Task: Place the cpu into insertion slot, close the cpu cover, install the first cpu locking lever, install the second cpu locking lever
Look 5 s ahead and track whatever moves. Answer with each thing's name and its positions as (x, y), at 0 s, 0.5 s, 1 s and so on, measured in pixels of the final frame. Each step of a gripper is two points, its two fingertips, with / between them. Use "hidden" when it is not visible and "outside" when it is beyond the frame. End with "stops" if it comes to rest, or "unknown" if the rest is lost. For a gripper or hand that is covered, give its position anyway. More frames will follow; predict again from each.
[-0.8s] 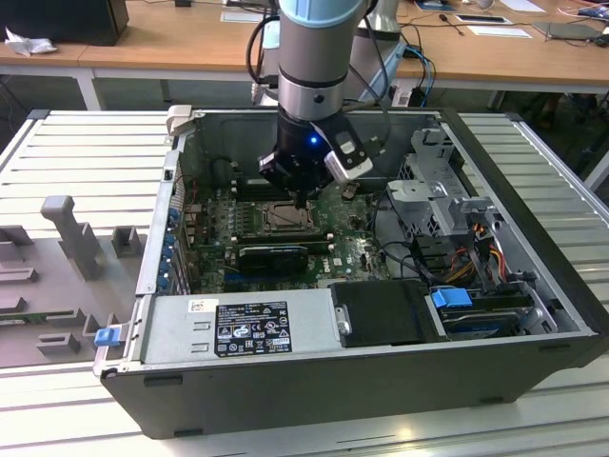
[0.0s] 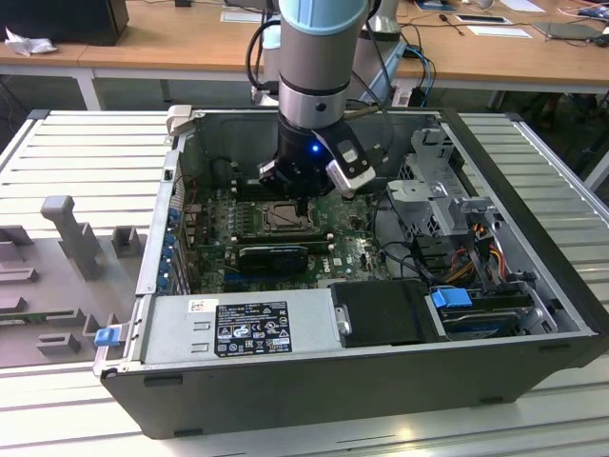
gripper: (301, 214)/(301, 214) (302, 217)/(301, 218) (301, 221)/(301, 221) (301, 226)/(301, 226) (294, 221)/(294, 221) (283, 221)/(283, 221) (278, 223)/(278, 223) (275, 225)/(275, 225) (271, 231)/(270, 231) (266, 234)/(265, 234) (264, 236)/(263, 236)

